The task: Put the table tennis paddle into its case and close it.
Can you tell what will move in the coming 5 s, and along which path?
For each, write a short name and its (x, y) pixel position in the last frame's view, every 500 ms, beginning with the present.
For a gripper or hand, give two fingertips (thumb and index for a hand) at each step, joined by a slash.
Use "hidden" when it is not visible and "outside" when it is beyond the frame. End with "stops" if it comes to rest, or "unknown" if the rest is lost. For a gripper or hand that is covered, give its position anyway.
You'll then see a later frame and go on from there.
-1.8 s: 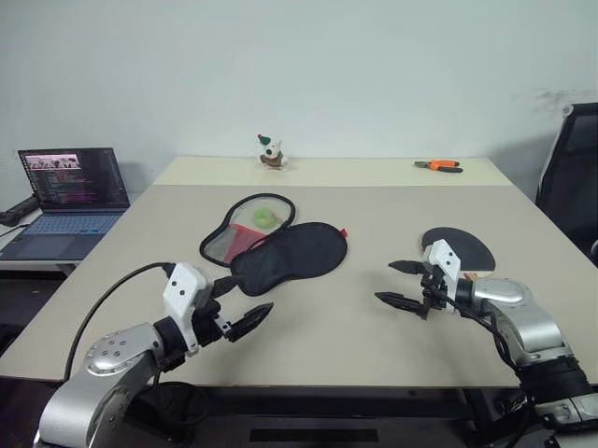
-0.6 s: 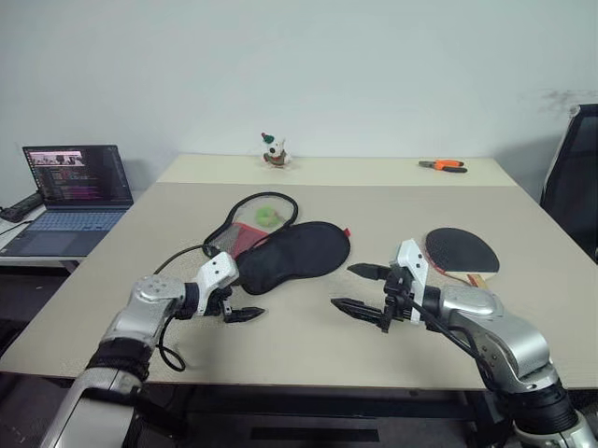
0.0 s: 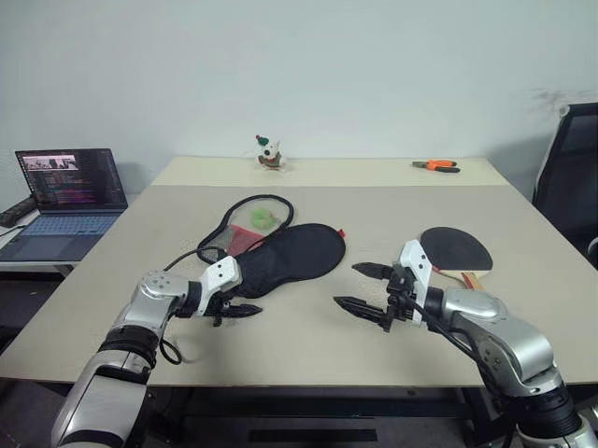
black and red paddle case: (272, 245) (294, 253) (301, 253) (303, 251) (302, 251) (301, 250) (319, 261) (336, 267) (341, 268) stops
green plush zipper charm: (263, 218) (271, 219) (271, 220) (270, 220) (270, 220) (270, 220) (284, 227) (297, 234) stops
left gripper: (241, 290)/(263, 310) (292, 292)/(310, 303) (316, 290)/(340, 304) (278, 279)/(300, 296) (246, 272)/(265, 289) (245, 270)/(263, 289) (259, 271)/(275, 293) (272, 272)/(285, 296) (276, 274)/(287, 299) (285, 275)/(295, 301) (290, 276)/(299, 303)
right gripper: (351, 266)/(333, 298) (367, 260)/(347, 290) (376, 259)/(355, 289) (366, 265)/(345, 287) (341, 264)/(322, 283) (330, 267)/(321, 277) (357, 285)/(354, 288) (385, 290)/(381, 293) (392, 279)/(388, 283) (440, 259)/(430, 276) (475, 258)/(463, 280)

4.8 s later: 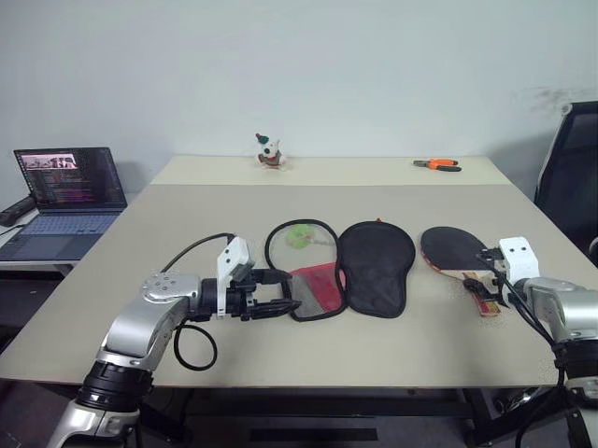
black and red paddle case: (342, 269) (340, 269) (338, 269) (338, 269) (338, 269) (338, 269) (338, 269) (338, 269) (349, 266) (368, 261) (374, 264)
table tennis paddle: (462, 261) (463, 257) (464, 252) (428, 238) (385, 247) (377, 254) (377, 256) (377, 259) (378, 259) (381, 259) (376, 258)
left gripper: (292, 276)/(302, 303) (286, 276)/(296, 303) (280, 276)/(290, 303) (274, 266)/(284, 291) (271, 253)/(283, 277) (264, 254)/(274, 274) (252, 260)/(261, 274) (241, 266)/(247, 274) (276, 249)/(280, 253) (337, 221)/(340, 225) (357, 218)/(360, 222)
right gripper: (477, 255)/(462, 282) (473, 262)/(463, 278) (469, 269)/(464, 273) (429, 258)/(424, 262) (384, 267)/(379, 272) (376, 264)/(367, 274) (379, 254)/(364, 271) (382, 243)/(360, 268) (395, 240)/(372, 265) (414, 238)/(391, 261) (420, 242)/(399, 261)

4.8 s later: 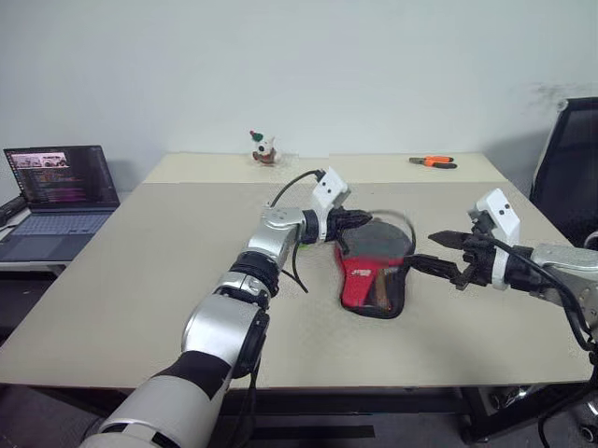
black and red paddle case: (376, 264) (372, 265) (368, 265) (366, 265) (355, 264) (308, 297) (324, 312) (329, 316) stops
table tennis paddle: (377, 259) (374, 257) (370, 256) (368, 255) (356, 256) (309, 284) (323, 299) (328, 302) stops
green plush zipper charm: (299, 236) (296, 236) (293, 236) (292, 236) (285, 239) (277, 245) (280, 256) (281, 259) (281, 259) (283, 256) (285, 255)
left gripper: (370, 214)/(373, 217) (338, 225)/(341, 229) (306, 237)/(309, 240) (288, 245)/(291, 248) (272, 263)/(274, 267) (275, 287)/(278, 291) (278, 294)/(280, 299) (278, 297)/(281, 301) (270, 283)/(273, 287) (270, 258)/(286, 269) (276, 251)/(294, 264)
right gripper: (427, 236)/(403, 259) (410, 250)/(394, 265) (393, 263)/(385, 272) (383, 271)/(379, 275) (366, 274)/(363, 278) (325, 303)/(321, 308) (339, 318)/(335, 323) (350, 320)/(346, 325) (353, 290)/(338, 312) (344, 284)/(323, 308) (336, 286)/(312, 308)

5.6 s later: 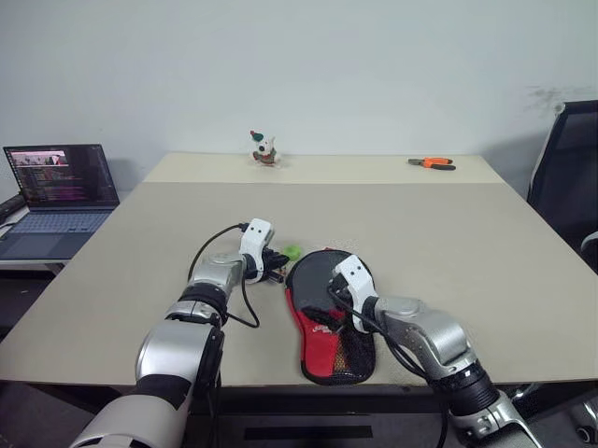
black and red paddle case: (332, 315) (331, 315) (332, 315) (336, 316) (337, 316) (336, 319) (337, 320) (337, 321) stops
table tennis paddle: (331, 300) (331, 300) (332, 300) (336, 302) (337, 303) (337, 306) (338, 306) (339, 308) (340, 310) (341, 311) (345, 311)
green plush zipper charm: (285, 255) hidden hidden hidden hidden hidden (346, 225) (361, 232) (373, 244) (384, 255) (392, 266)
white VR controller: hidden hidden (2, 184) (10, 177) (18, 165) (26, 160) (29, 167) (33, 169) hidden hidden hidden
left gripper: (286, 256)/(290, 259) (297, 250)/(300, 254) (314, 245)/(317, 248) (321, 241)/(324, 245) (312, 231)/(315, 235) (325, 232)/(328, 236) (339, 230)/(342, 234) (350, 231)/(354, 239) (355, 230)/(359, 248) (359, 229)/(365, 258) (305, 239)/(315, 270)
right gripper: (327, 288)/(301, 310) (329, 296)/(303, 318) (332, 305)/(307, 328) (333, 310)/(308, 333) (332, 315)/(306, 337) (330, 321)/(304, 343) (330, 322)/(303, 344) (329, 322)/(302, 344) (326, 322)/(299, 344) (323, 322)/(297, 344) (351, 299)/(325, 317)
human hand: outside outside (1, 168)/(12, 181) (9, 159)/(23, 169) (21, 142)/(24, 149) (32, 140)/(36, 146) (32, 154)/(49, 158) (31, 161)/(55, 164) outside outside outside

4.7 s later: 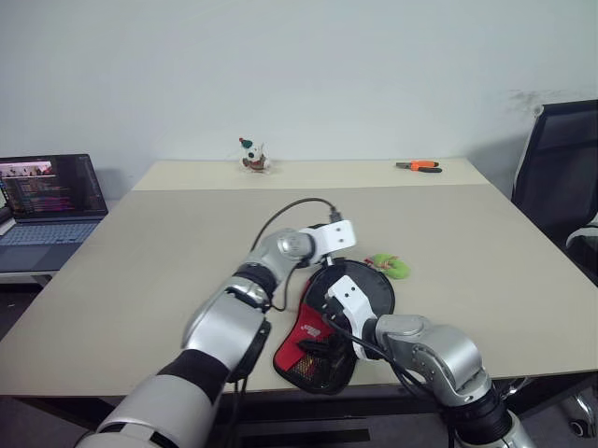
black and red paddle case: (337, 325) (343, 323) (344, 322) (334, 321) (319, 322) (306, 325) (301, 328) (305, 327) stops
table tennis paddle: (342, 312) (347, 310) (348, 309) (337, 308) (320, 308) (306, 310) (300, 313) (305, 312) stops
green plush zipper charm: (390, 266) (394, 266) (394, 265) (381, 263) (357, 259) (335, 257) (323, 256) (328, 257) stops
left gripper: (332, 229)/(342, 261) (287, 246)/(297, 275) (260, 255)/(269, 283) (254, 257)/(264, 285) (251, 261)/(262, 289) (256, 262)/(266, 292) (263, 261)/(273, 291) (276, 272)/(285, 301) (289, 284)/(297, 312) (294, 287)/(301, 315) (300, 289)/(307, 316)
right gripper: (322, 322)/(296, 343) (370, 284)/(345, 299) (400, 267)/(376, 274) (380, 275)/(367, 280) (353, 274)/(349, 278) (333, 268)/(328, 272) (322, 265)/(316, 271) (351, 249)/(332, 274) (350, 247)/(336, 271) (337, 254)/(328, 274) (334, 253)/(326, 273)

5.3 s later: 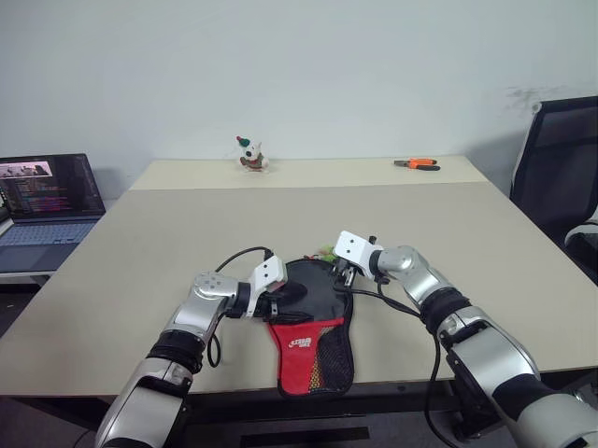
black and red paddle case: (311, 325) (312, 326) (319, 327) (325, 331) (330, 336) (326, 335) (323, 335) (319, 333) (318, 321) (318, 321) (325, 319)
table tennis paddle: (310, 310) (311, 311) (318, 312) (325, 316) (331, 321) (327, 320) (324, 320) (319, 318) (317, 306) (317, 306) (323, 304)
green plush zipper charm: (333, 254) (338, 256) (379, 281) (403, 371) (388, 383) (380, 387) (373, 394) (367, 394) (375, 366) (376, 365) (381, 365)
left gripper: (307, 290)/(314, 317) (319, 292)/(323, 318) (327, 293)/(331, 319) (329, 293)/(333, 323) (327, 290)/(332, 319) (312, 298)/(318, 330) (296, 308)/(301, 342) (286, 312)/(291, 347) (286, 310)/(290, 346) (288, 304)/(290, 338) (312, 295)/(316, 322)
right gripper: (337, 252)/(330, 271) (341, 256)/(337, 263) (386, 283)/(383, 289) (413, 375)/(409, 384) (391, 379)/(390, 396) (374, 342)/(375, 356) (362, 303)/(360, 311) (351, 279)/(347, 283) (336, 258)/(332, 262) (334, 260)/(328, 266) (379, 279)/(366, 301)

